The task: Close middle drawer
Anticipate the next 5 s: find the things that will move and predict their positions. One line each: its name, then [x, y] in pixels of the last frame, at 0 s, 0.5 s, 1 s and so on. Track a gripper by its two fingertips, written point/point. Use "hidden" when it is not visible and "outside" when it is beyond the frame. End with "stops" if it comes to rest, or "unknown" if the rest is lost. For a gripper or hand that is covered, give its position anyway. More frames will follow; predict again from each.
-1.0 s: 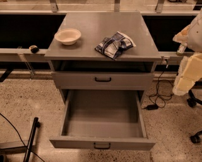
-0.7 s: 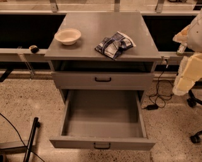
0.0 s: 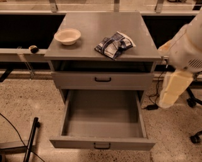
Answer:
robot gripper: [158, 49]/[163, 106] [140, 75]/[148, 130] [131, 99]/[142, 154] [126, 102]/[138, 154] [116, 112]/[129, 156] [112, 128]/[124, 161] [113, 133]/[123, 161] [115, 140]/[122, 160] [119, 153]/[120, 156] [119, 155]/[120, 158] [118, 154]/[119, 157]

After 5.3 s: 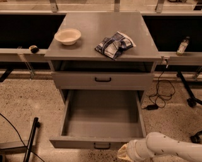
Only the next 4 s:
grey drawer with black handle: [103, 120] [103, 119] [103, 118] [103, 114] [103, 109] [103, 105] [103, 101] [103, 98] [103, 97]
robot gripper: [117, 154]/[118, 157] [117, 150]/[118, 153] [117, 146]/[118, 149] [116, 138]/[116, 140] [112, 128]/[112, 131] [111, 121]/[111, 123] [111, 113]/[111, 115] [111, 107]/[112, 109] [113, 104]/[113, 107]

